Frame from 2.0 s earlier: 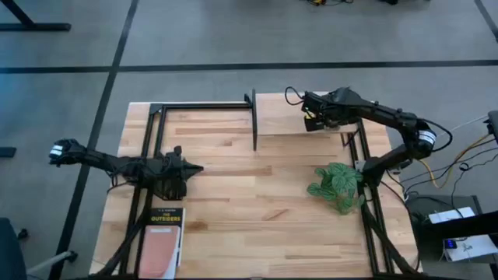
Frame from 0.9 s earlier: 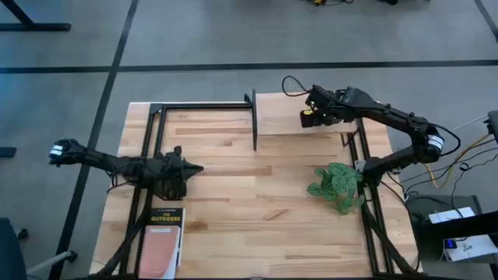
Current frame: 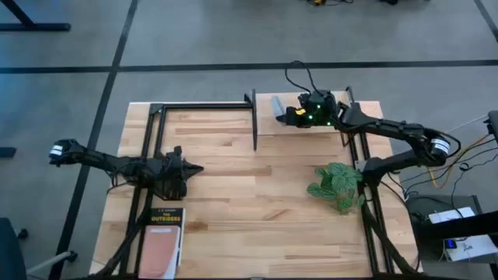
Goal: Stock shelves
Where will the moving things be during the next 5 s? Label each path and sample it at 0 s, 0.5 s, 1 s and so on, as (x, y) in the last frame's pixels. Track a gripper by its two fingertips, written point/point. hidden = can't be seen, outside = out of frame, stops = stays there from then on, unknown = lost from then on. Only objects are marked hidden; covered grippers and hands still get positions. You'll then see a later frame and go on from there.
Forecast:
white stapler: (279, 109) (273, 118) (271, 123) (269, 118) (267, 114) (267, 113) (268, 114) (267, 117) (266, 120) (265, 124) (267, 130)
right gripper: (276, 119)/(283, 115) (271, 127)/(279, 122) (268, 134)/(275, 129) (265, 127)/(274, 123) (262, 120)/(272, 117) (262, 119)/(272, 116) (262, 119)/(272, 116) (261, 120)/(271, 119) (260, 122)/(270, 121) (259, 128)/(270, 126) (261, 135)/(271, 132)

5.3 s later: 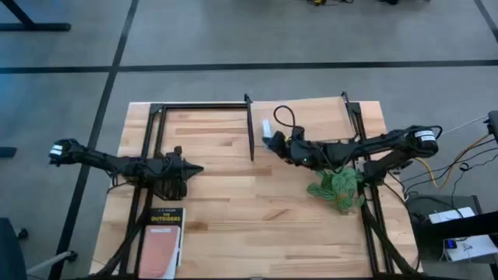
white stapler: (268, 134) (272, 133) (274, 133) (275, 133) (275, 133) (276, 133) (276, 133) (276, 131) (277, 131) (283, 129) (297, 124)
right gripper: (262, 138)/(272, 136) (268, 138)/(277, 134) (272, 138)/(279, 134) (274, 139)/(282, 135) (275, 139)/(282, 134) (277, 141)/(284, 135) (276, 140)/(284, 133) (274, 136)/(282, 130) (273, 134)/(282, 128) (279, 132)/(287, 126) (293, 126)/(301, 122)

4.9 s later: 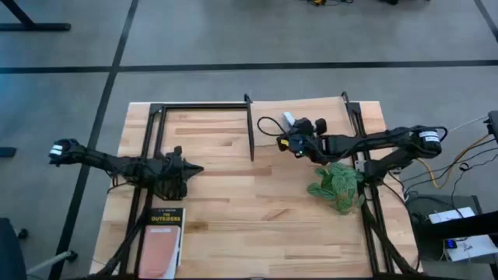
white stapler: (293, 124) (309, 121) (320, 118) stops
right gripper: (289, 128)/(298, 122) (305, 122)/(314, 120) (315, 118)/(324, 118) (317, 117)/(326, 117) (316, 116)/(328, 116) (315, 115)/(329, 116) (313, 116)/(327, 117) (312, 117)/(326, 117) (314, 117)/(325, 116) stops

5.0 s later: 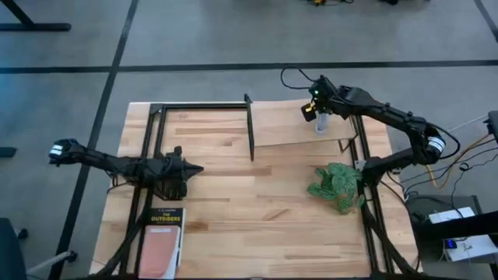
right gripper: (316, 115)/(327, 115) (318, 115)/(328, 116) (320, 114)/(330, 117) (320, 115)/(329, 119) (317, 115)/(327, 119) (296, 135)/(303, 138) (267, 143)/(272, 143) (257, 143)/(261, 142) (256, 140)/(259, 139) (257, 148)/(259, 145) (261, 173)/(261, 169)

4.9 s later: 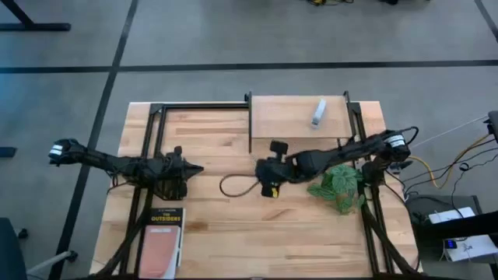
left gripper: (204, 167)/(204, 170) (204, 167)/(204, 170) (204, 167)/(204, 169) (204, 167)/(204, 169) (206, 169)/(206, 171) (208, 175)/(208, 177) (209, 184)/(208, 186) (208, 202)/(206, 205) (218, 201)/(217, 203) (239, 206)/(238, 208) (251, 212)/(250, 215)
right gripper: (260, 170)/(260, 166) (268, 185)/(267, 181) (271, 199)/(271, 196) (269, 207)/(268, 204) (255, 195)/(255, 193) (251, 194)/(251, 192) (251, 195)/(251, 193) (249, 193)/(249, 191) (266, 194)/(267, 191) (300, 201)/(304, 196) (317, 202)/(327, 198)

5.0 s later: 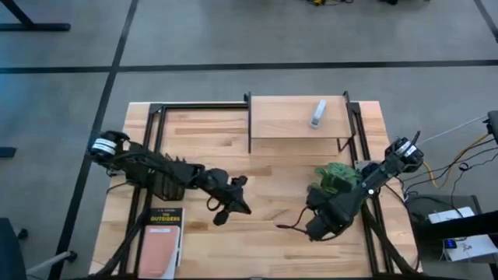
green potted plant: (338, 187) (337, 187) (335, 186) (333, 184) (331, 182) (330, 181) stops
right gripper: (317, 202)/(327, 198) (325, 196)/(340, 194) (330, 188)/(346, 187) (328, 185)/(344, 183) (326, 182)/(341, 179) (325, 181)/(339, 177) (326, 181)/(337, 177) stops

